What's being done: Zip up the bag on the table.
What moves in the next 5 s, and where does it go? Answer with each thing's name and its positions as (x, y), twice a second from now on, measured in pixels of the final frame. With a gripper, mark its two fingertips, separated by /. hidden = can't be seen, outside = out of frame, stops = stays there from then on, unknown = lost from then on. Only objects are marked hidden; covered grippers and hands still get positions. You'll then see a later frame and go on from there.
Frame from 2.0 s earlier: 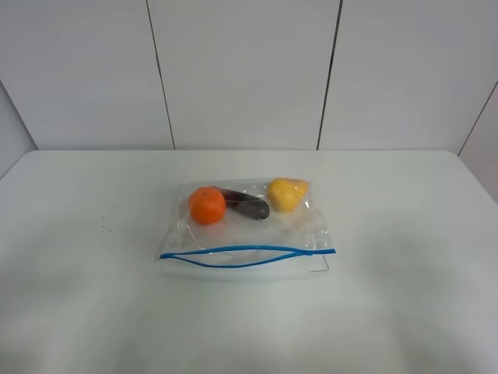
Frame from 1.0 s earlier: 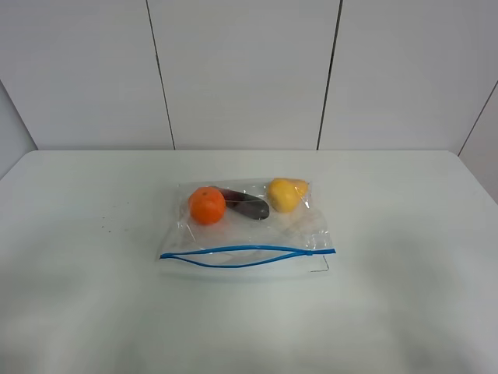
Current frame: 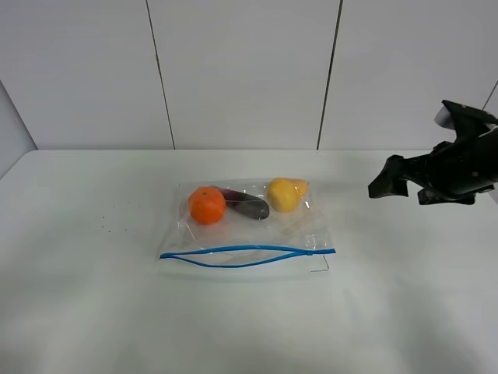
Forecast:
clear zip bag with blue zipper: (246, 223) (246, 223) (246, 223) (246, 223) (246, 222) (246, 221) (245, 219) (245, 219) (245, 219) (248, 213) (251, 206)
orange: (207, 206) (207, 206) (207, 206) (207, 206) (207, 206) (206, 204) (206, 203) (206, 203) (206, 205) (213, 202) (219, 199)
purple eggplant: (243, 203) (243, 203) (243, 203) (243, 203) (243, 203) (242, 203) (241, 203) (241, 204) (241, 204) (247, 204) (253, 205)
yellow pear: (286, 194) (286, 194) (286, 194) (286, 194) (286, 194) (286, 194) (286, 194) (287, 195) (287, 195) (294, 200) (300, 205)
right gripper: (370, 192)/(420, 199) (345, 201)/(364, 221) (307, 215)/(321, 233) (297, 217)/(311, 237) (300, 223)/(310, 237) (302, 228)/(309, 237) (305, 231)/(309, 237) (306, 232)/(310, 238) (306, 232)/(310, 238) (309, 221)/(312, 227) (312, 210)/(315, 216)

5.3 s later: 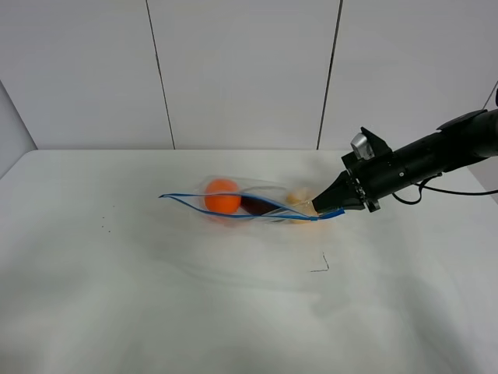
left gripper: outside outside outside outside (205, 123)/(216, 179) (258, 149)/(264, 198) (300, 172)/(302, 215) (291, 169)/(298, 214) (291, 164)/(299, 212) stops

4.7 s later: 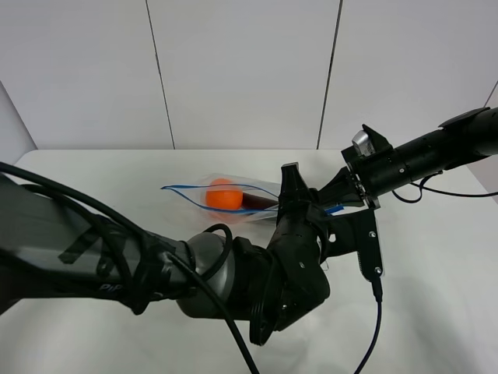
left gripper: (289, 164)/(298, 209) (293, 166)/(299, 207) (296, 168)/(301, 203) (302, 170)/(304, 194) (301, 169)/(301, 185) (283, 160)/(283, 175) (264, 151)/(265, 166) (241, 141)/(243, 156) (220, 133)/(223, 149) (205, 128)/(209, 146) (194, 124)/(199, 152)

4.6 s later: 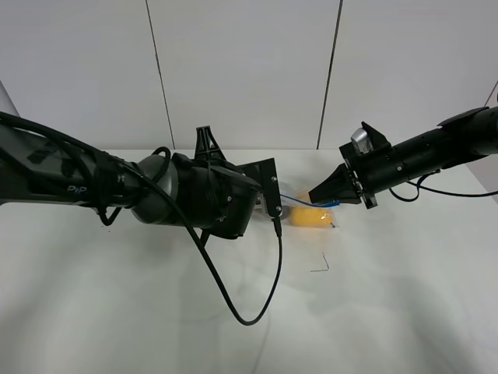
left gripper: (203, 127)/(207, 146) (192, 124)/(198, 153) (182, 121)/(189, 160) (171, 118)/(180, 167) (165, 116)/(176, 171) (160, 115)/(173, 186) (157, 115)/(170, 209) (150, 117)/(169, 221) (144, 117)/(174, 210) (65, 148)/(119, 190) outside

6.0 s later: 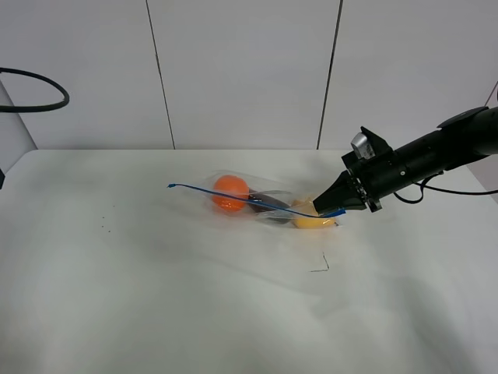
clear zip bag with blue zipper: (256, 201) (256, 201) (256, 201) (256, 201) (256, 201) (256, 201) (256, 201) (256, 202) (256, 204) (256, 205) (256, 215)
right gripper: (314, 203)/(317, 210) (314, 203)/(317, 209) (313, 203)/(316, 209) (313, 203)/(316, 209) (313, 203)/(316, 209) (313, 203)/(316, 209) (313, 203)/(316, 209) (311, 201)/(320, 212) (308, 200)/(324, 215) (307, 198)/(330, 218) (343, 198)/(378, 210)

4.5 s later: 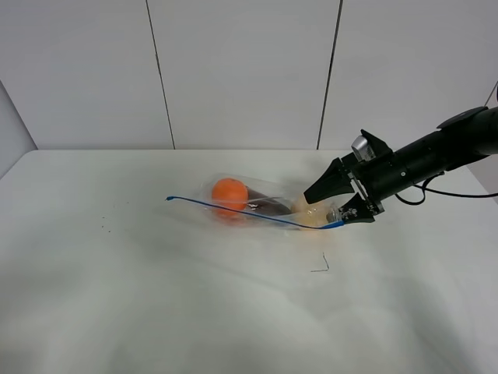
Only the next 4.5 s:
clear zip bag with blue zipper: (256, 205) (256, 215) (255, 224) (255, 232) stops
yellow pear: (312, 212) (312, 216) (312, 220) stops
right gripper: (306, 198)/(328, 218) (342, 198)/(376, 210) (377, 199)/(425, 203) (413, 199)/(469, 197) (445, 199)/(496, 201) outside outside outside outside outside

